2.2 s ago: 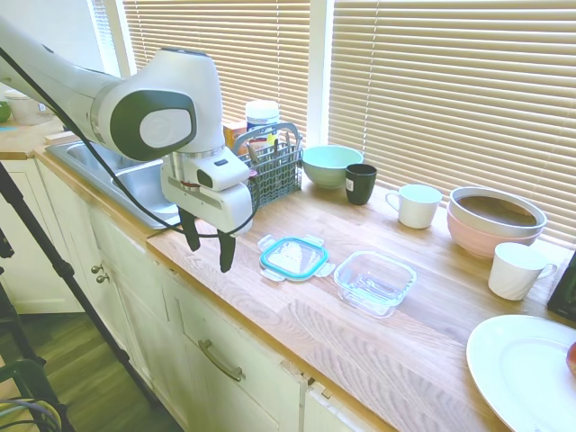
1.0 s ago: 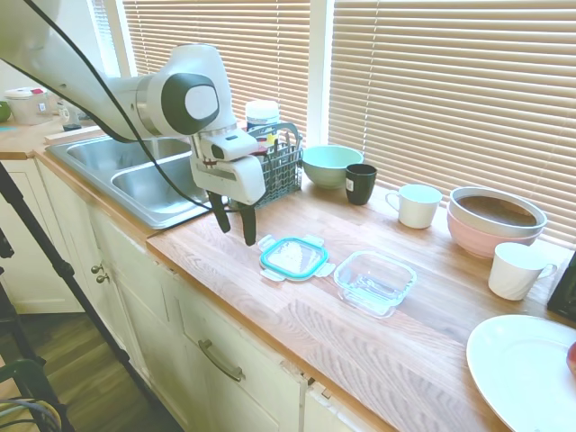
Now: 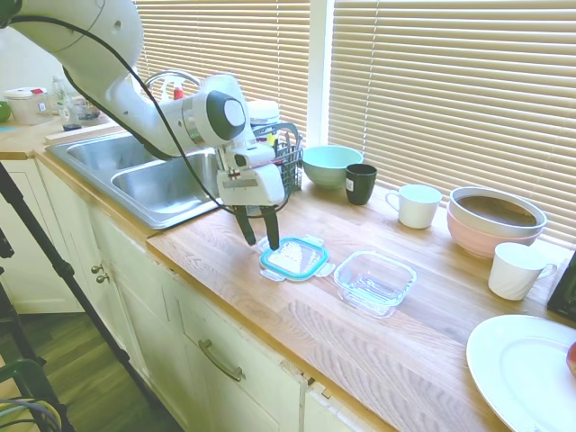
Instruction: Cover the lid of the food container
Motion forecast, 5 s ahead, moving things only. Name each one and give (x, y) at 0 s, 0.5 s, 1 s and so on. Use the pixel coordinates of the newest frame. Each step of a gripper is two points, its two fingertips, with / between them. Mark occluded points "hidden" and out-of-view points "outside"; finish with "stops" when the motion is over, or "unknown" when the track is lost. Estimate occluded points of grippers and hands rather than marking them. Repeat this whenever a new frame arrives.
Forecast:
clear lid with teal rim: (294, 258) (294, 258) (295, 259) (300, 261) (307, 262) (314, 264) (318, 261) (316, 249) (309, 237) (300, 224) (299, 217)
gripper: (275, 240)/(255, 237) (277, 238)/(258, 240) (282, 235)/(264, 241) (288, 238)/(270, 245) (295, 239)/(277, 249) (298, 244)/(284, 251) (297, 243)/(292, 246) (298, 238)/(298, 238) (290, 203)/(290, 203) (289, 196)/(288, 196) (289, 189)/(289, 189)

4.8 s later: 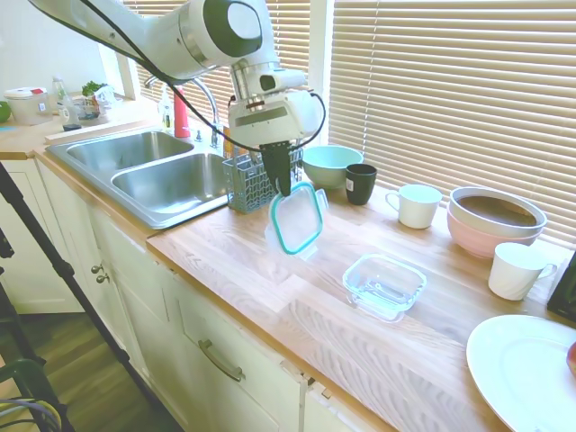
clear lid with teal rim: (296, 218) (303, 215) (315, 216) (334, 226) (337, 235) (355, 235) (378, 250) (389, 257) (404, 265) (416, 269) (421, 280)
square glass food container: (384, 287) (384, 287) (384, 287) (384, 287) (384, 287) (387, 289) (405, 295) (413, 298) (415, 299) stops
gripper: (287, 189)/(287, 189) (296, 187)/(295, 187) (307, 183)/(307, 183) (328, 198)/(328, 198) (333, 208)/(333, 208) (357, 207)/(357, 207) (383, 225)/(383, 225) (400, 233)/(400, 233) (432, 245)/(432, 245) (446, 256)/(446, 256) (457, 284)/(457, 284)

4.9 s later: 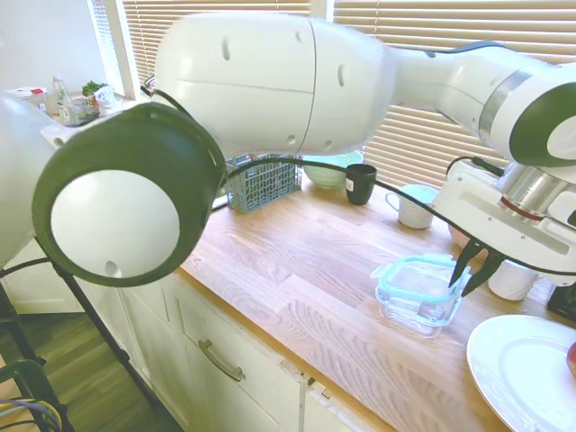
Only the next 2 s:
gripper: (457, 282)/(457, 282) (455, 294)/(455, 294) (455, 302)/(455, 302) (451, 299)/(451, 299) (453, 294)/(439, 285)

